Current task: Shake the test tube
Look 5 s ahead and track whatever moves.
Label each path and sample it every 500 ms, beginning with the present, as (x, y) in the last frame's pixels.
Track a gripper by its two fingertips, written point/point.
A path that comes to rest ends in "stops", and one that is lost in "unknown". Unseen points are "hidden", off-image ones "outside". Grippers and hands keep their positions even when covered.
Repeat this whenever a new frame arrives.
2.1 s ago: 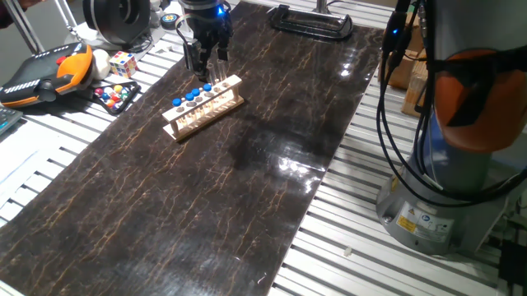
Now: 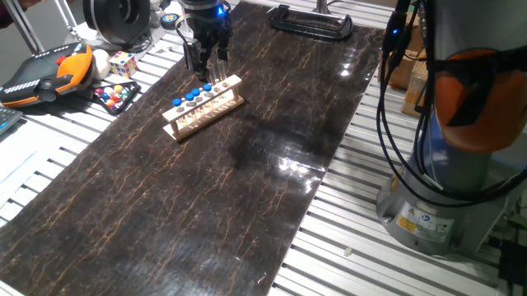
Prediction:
gripper: (204, 80)/(224, 59) (204, 80)/(224, 59) (204, 80)/(224, 59) (206, 79)/(223, 65) (212, 76)/(217, 72) (212, 76)/(212, 76) (210, 80)/(210, 80) (211, 85)/(211, 85) (210, 89)/(210, 89) stops

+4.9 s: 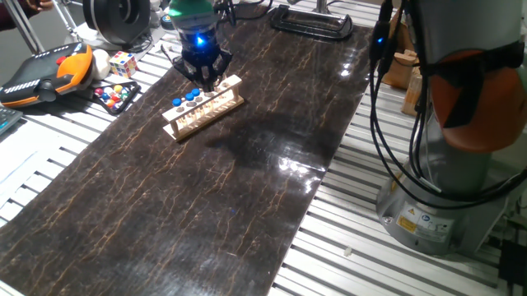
gripper: (208, 89)/(208, 89) (205, 85)/(205, 85) (202, 86)/(202, 86) (198, 88)/(198, 88) (199, 88)/(199, 88) (199, 88)/(199, 88) (199, 88)/(199, 88) (197, 90)/(197, 90) (193, 90)/(197, 90) (184, 86)/(202, 90) (182, 88)/(199, 94)

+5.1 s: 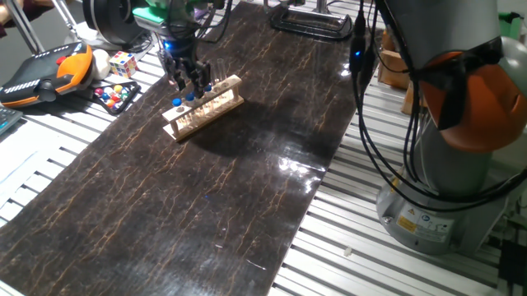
test tube with blue cap: (193, 108) (193, 108) (193, 109) (194, 109) (194, 109) (192, 107) (190, 103) (189, 99) (188, 96) (187, 93) (187, 91)
gripper: (182, 89)/(197, 96) (182, 93)/(195, 100) (184, 96)/(197, 102) (188, 98)/(194, 101) (188, 98)/(194, 101) (187, 95)/(193, 98) (184, 90)/(190, 92) (184, 86)/(190, 88) (183, 82)/(190, 85) stops

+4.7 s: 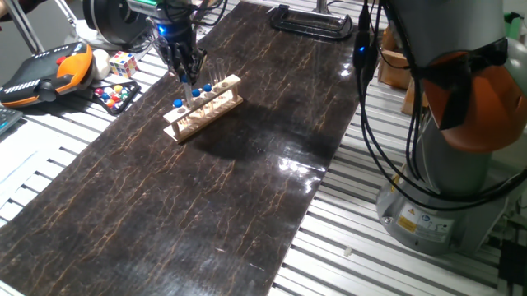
test tube with blue cap: (187, 91) (187, 91) (187, 91) (187, 91) (186, 86) (185, 78) (179, 76) (170, 83) (170, 83) (182, 72) (177, 78)
gripper: (183, 79)/(190, 82) (183, 79)/(190, 81) (183, 79)/(190, 81) (183, 80)/(190, 81) (181, 73)/(188, 75) (180, 66)/(187, 67) (171, 64)/(180, 64) (163, 71)/(171, 70) (161, 70)/(170, 68) (175, 61)/(183, 58) (170, 65)/(177, 61)

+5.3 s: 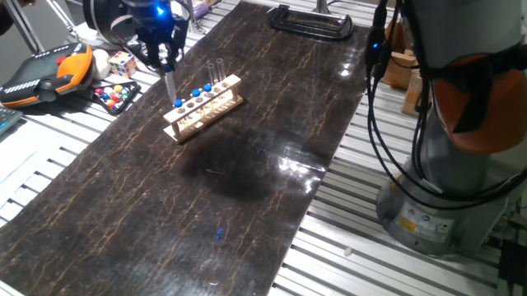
test tube with blue cap: (170, 84) (168, 85) (175, 79) (180, 72) (181, 78) (177, 91) (171, 95) (173, 91) (181, 78) (183, 73) (176, 85)
gripper: (164, 72)/(172, 68) (161, 75)/(168, 71) (170, 68)/(175, 63) (174, 64)/(178, 57) (174, 69)/(178, 63) (168, 86)/(173, 81) (165, 86)/(172, 82) (167, 83)/(174, 79) (175, 66)/(181, 61) (176, 64)/(180, 58) (171, 78)/(175, 72)

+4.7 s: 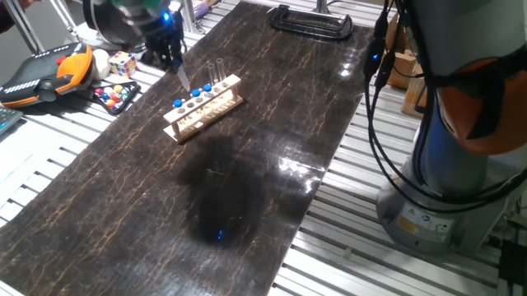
test tube with blue cap: (182, 76) (171, 91) (168, 95) (170, 90) (175, 84) (178, 79) (183, 76) (184, 78) (183, 81) (183, 84) (185, 87)
gripper: (175, 68)/(179, 61) (165, 82)/(171, 76) (161, 83)/(168, 79) (162, 80)/(170, 78) (169, 73)/(176, 70) (173, 67)/(179, 62) (177, 66)/(182, 62) (178, 69)/(183, 64) (177, 72)/(182, 67) (178, 76)/(183, 71) (178, 78)/(184, 73)

